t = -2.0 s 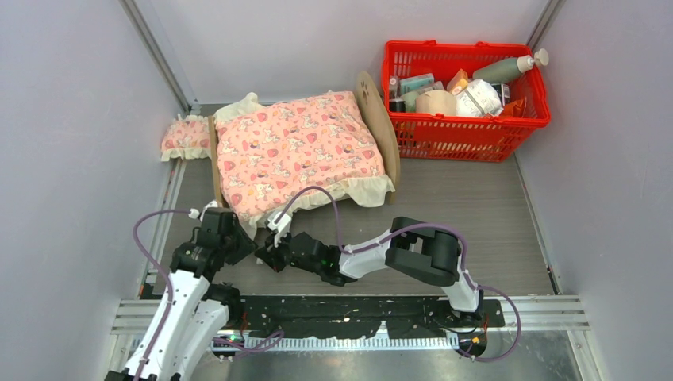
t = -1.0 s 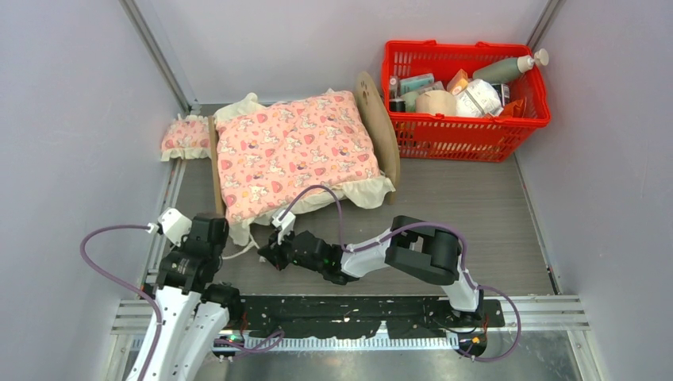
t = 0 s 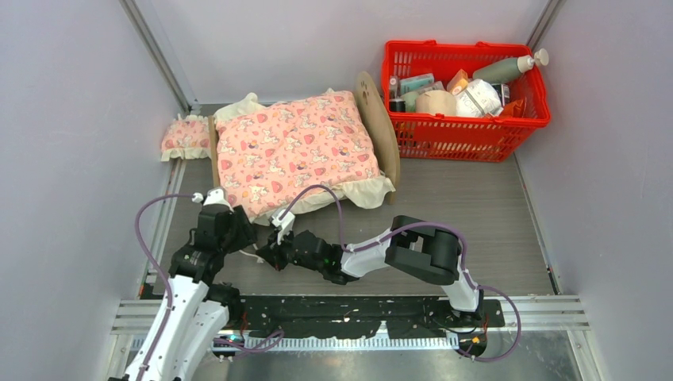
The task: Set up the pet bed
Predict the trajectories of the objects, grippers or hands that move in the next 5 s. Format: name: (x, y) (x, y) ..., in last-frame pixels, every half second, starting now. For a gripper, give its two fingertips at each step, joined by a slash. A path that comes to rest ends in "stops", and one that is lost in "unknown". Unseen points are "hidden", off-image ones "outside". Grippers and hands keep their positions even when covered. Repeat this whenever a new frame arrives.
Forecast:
wooden pet bed frame: (303, 153) (303, 153) (303, 153) (303, 153) (301, 143) (298, 133) stops
pink patterned mattress with cream ruffles: (299, 158) (299, 158) (299, 158) (299, 158) (297, 149) (296, 139) stops
robot's left gripper: (239, 236)/(255, 230) (244, 242)/(257, 234) (257, 243)/(258, 243) (245, 249)/(245, 249) (239, 246)/(240, 245) (238, 213)/(239, 213) (239, 218)/(240, 218) (240, 222)/(240, 222) (239, 224)/(239, 224) (238, 228)/(238, 227) (233, 231)/(233, 230)
robot's right gripper: (257, 252)/(257, 252) (255, 250)/(255, 250) (257, 252)/(257, 252) (254, 258)/(257, 253) (278, 223)/(286, 217) (292, 183)/(300, 180) (275, 220)/(283, 213) (258, 250)/(266, 240) (255, 244)/(256, 243) (260, 225)/(261, 225) (250, 226)/(250, 226)

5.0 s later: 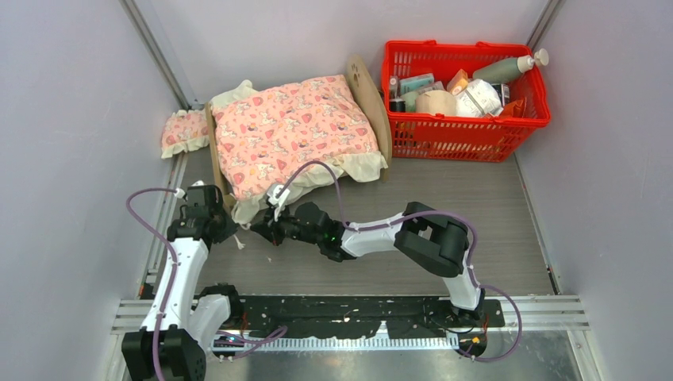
robot's left gripper: (233, 231)/(233, 230) (230, 233)/(230, 232) (226, 239)/(231, 234) (228, 215)/(235, 211) (231, 204)/(238, 203) (235, 201)/(242, 199) (241, 199)/(248, 198) (241, 197)/(242, 197) (242, 198)/(242, 197) (245, 199)/(245, 199) (246, 201)/(247, 201)
robot's right gripper: (251, 227)/(252, 226) (241, 221)/(241, 221) (248, 213)/(248, 213) (244, 211)/(244, 210) (245, 208)/(245, 208) (246, 207)/(246, 207) (247, 207)/(248, 206) (250, 205)/(250, 204) (248, 206)/(248, 206) (242, 203)/(242, 203) (237, 205)/(237, 205)

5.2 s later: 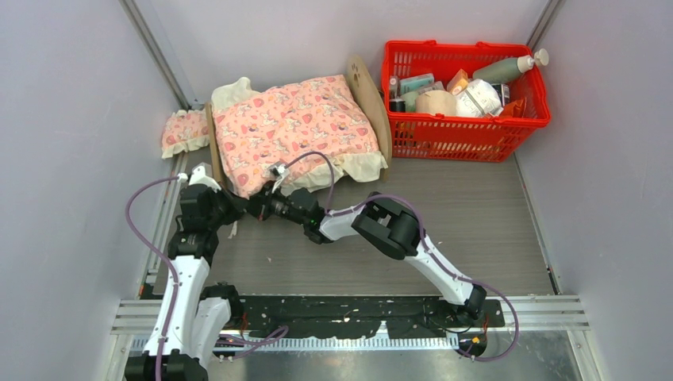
robot's left gripper: (247, 201)/(247, 201) (242, 206)/(248, 203) (228, 204)/(231, 203) (233, 207)/(234, 206) (228, 207)/(229, 208) (229, 205)/(231, 206) (232, 205)/(233, 207) (233, 206)/(235, 207) (204, 203)/(211, 202) (218, 231)/(225, 223) (204, 226)/(209, 214)
robot's right gripper: (236, 205)/(237, 204) (236, 202)/(236, 201) (235, 202)/(235, 202) (235, 205)/(235, 204) (234, 204)/(234, 203) (234, 205)/(234, 205) (234, 206)/(234, 206) (235, 207)/(235, 207) (235, 210)/(235, 210) (231, 214)/(231, 214) (226, 216)/(226, 216)

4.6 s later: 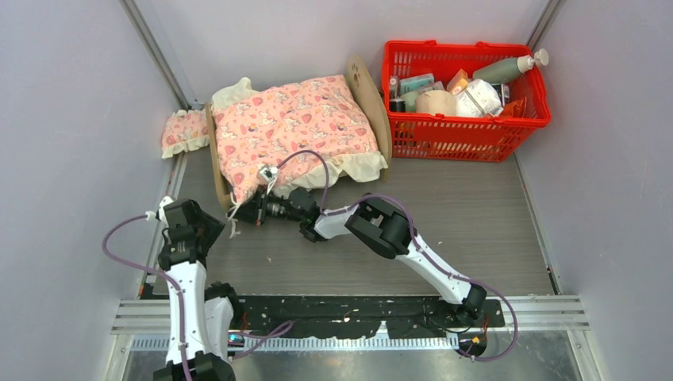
robot's left gripper: (213, 233)/(220, 223) (209, 224)/(212, 212) (218, 219)/(216, 208) (223, 217)/(220, 208) (207, 211)/(206, 201) (220, 216)/(218, 208) (221, 211)/(219, 205) (224, 212)/(223, 208) (225, 211)/(224, 210) (219, 212)/(219, 212) (218, 212)/(218, 212)
robot's right gripper: (228, 216)/(228, 215) (226, 215)/(226, 215) (226, 216)/(226, 216) (225, 216)/(225, 216) (225, 217)/(225, 216) (226, 216)/(226, 215) (226, 216)/(226, 215) (226, 216)/(226, 215) (227, 217)/(228, 215) (243, 222)/(245, 219) (251, 214)/(257, 211)

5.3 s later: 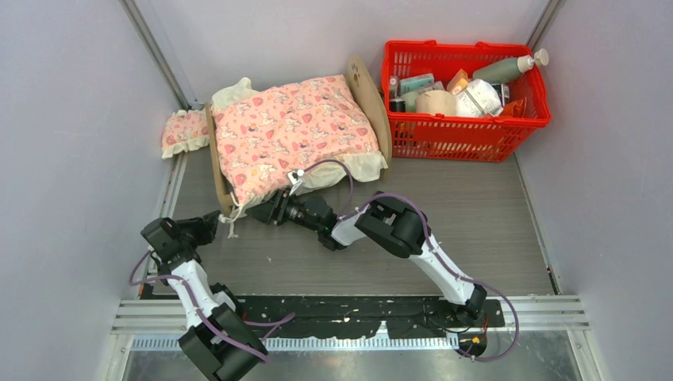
robot's right gripper: (247, 210)/(255, 208) (247, 213)/(259, 213) (244, 207)/(253, 207) (270, 210)/(270, 210) (251, 212)/(259, 207) (237, 231)/(246, 225) (233, 228)/(241, 221) (282, 206)/(297, 201) (308, 179)/(331, 185) (292, 172)/(312, 180) (287, 171)/(305, 177)

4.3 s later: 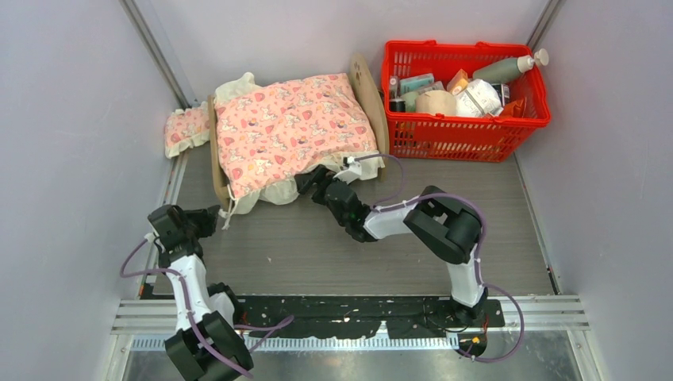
robot's right gripper: (296, 176)/(317, 184) (289, 170)/(307, 178) (299, 180)/(317, 179) (308, 189)/(328, 184) (298, 188)/(320, 177) (251, 225)/(268, 216) (232, 227)/(245, 220) (250, 226)/(263, 219) (318, 141)/(340, 134) (368, 136)/(391, 130) (376, 142)/(389, 138)

